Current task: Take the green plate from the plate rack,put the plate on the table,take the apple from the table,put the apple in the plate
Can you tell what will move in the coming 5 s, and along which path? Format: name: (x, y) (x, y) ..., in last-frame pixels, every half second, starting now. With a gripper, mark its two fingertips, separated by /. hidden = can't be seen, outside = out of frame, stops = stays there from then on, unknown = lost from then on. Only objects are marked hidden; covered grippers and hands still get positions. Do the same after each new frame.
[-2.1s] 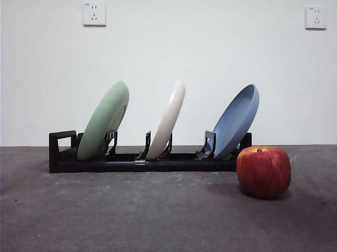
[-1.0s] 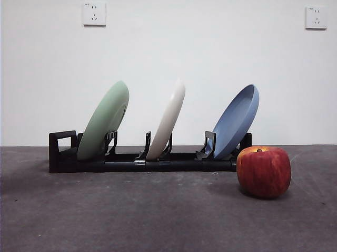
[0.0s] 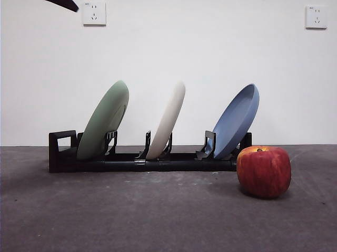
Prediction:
green plate: (103, 121) (103, 121) (103, 121) (106, 117) hidden hidden hidden (137, 176) (139, 184) (156, 186) (156, 186)
left gripper: (77, 11)/(101, 0) (105, 49)/(131, 37) (110, 83)/(132, 78) (121, 86)/(129, 87) outside outside outside (173, 168)/(183, 182) (174, 185)/(185, 200) (166, 194)/(188, 217) outside
right gripper: outside outside outside outside outside (246, 0)/(293, 6) (249, 0)/(296, 7) (254, 0)/(300, 9) (257, 0)/(304, 11) (259, 0)/(307, 12) (276, 0)/(324, 14)

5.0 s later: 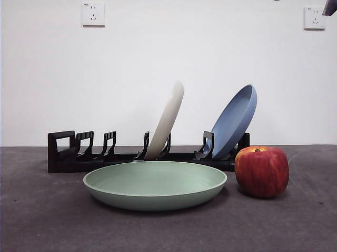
red apple: (264, 172) (264, 172) (264, 172) (263, 162) (240, 98) (147, 84) (153, 145) (152, 164) stops
right gripper: (276, 0)/(325, 15) (258, 44)/(308, 51) (249, 138)/(301, 144) (241, 160)/(291, 163) (221, 93)/(268, 94) (129, 79)/(172, 87) (135, 145)/(177, 142) (135, 167)/(177, 162) (140, 161)/(193, 159) (162, 60)/(215, 78) outside

